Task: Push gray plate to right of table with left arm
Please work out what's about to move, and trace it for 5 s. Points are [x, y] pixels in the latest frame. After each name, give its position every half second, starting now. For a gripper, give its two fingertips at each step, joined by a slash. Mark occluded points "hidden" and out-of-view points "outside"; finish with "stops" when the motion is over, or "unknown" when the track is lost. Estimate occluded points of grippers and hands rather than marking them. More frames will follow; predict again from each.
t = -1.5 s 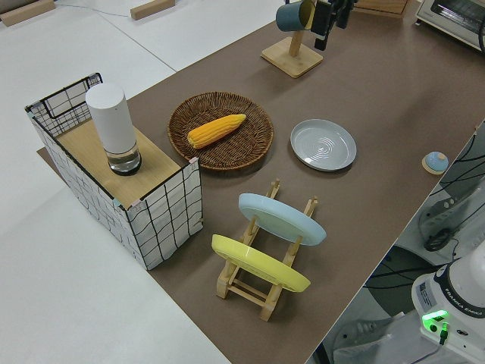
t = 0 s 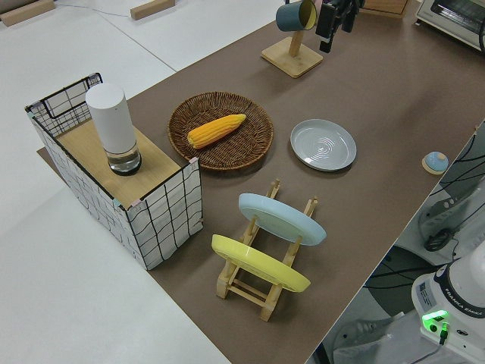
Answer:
gray plate: [324, 145] [324, 145] [324, 145] [324, 145] [324, 145] [324, 145] [330, 149] [336, 145] [341, 140] [348, 134] [363, 123]
black robot gripper: [324, 51]/[346, 30] [317, 89]/[337, 68] [312, 123]/[331, 102] [308, 158]/[325, 136] [310, 170]/[325, 150] [314, 176]/[327, 158] [318, 174]/[322, 167] [323, 169]/[326, 164] [329, 164]/[332, 159] [338, 157]/[341, 152] [356, 146]/[359, 141]

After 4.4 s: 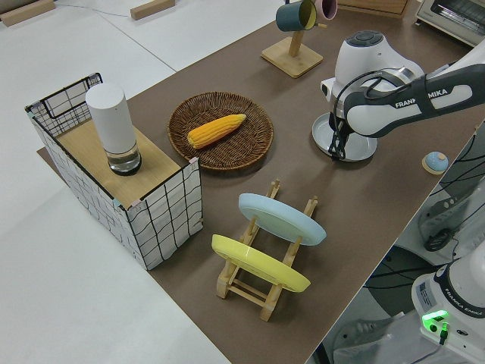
gray plate: [345, 136] [360, 125] [375, 114] [389, 104] [398, 96] [405, 90] [411, 84] stops
black robot gripper: [334, 159]/[337, 155] [352, 148]/[355, 143] [371, 137]/[373, 132] [386, 126]/[389, 122] [397, 118]/[399, 114] [404, 111]/[407, 107] [411, 105]/[414, 101] [411, 104]/[415, 98] [411, 102]/[417, 96] [396, 99]/[405, 90] [353, 94]/[366, 74]

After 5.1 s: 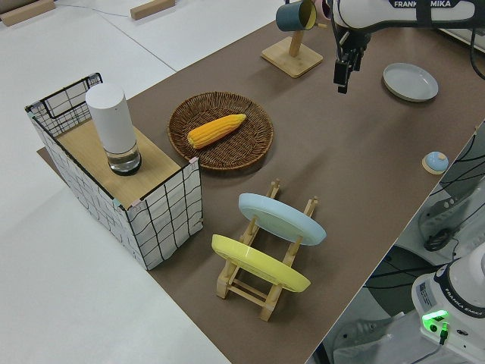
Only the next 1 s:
black robot gripper: [342, 93]/[355, 70] [335, 67]/[356, 47] [329, 41]/[356, 24]

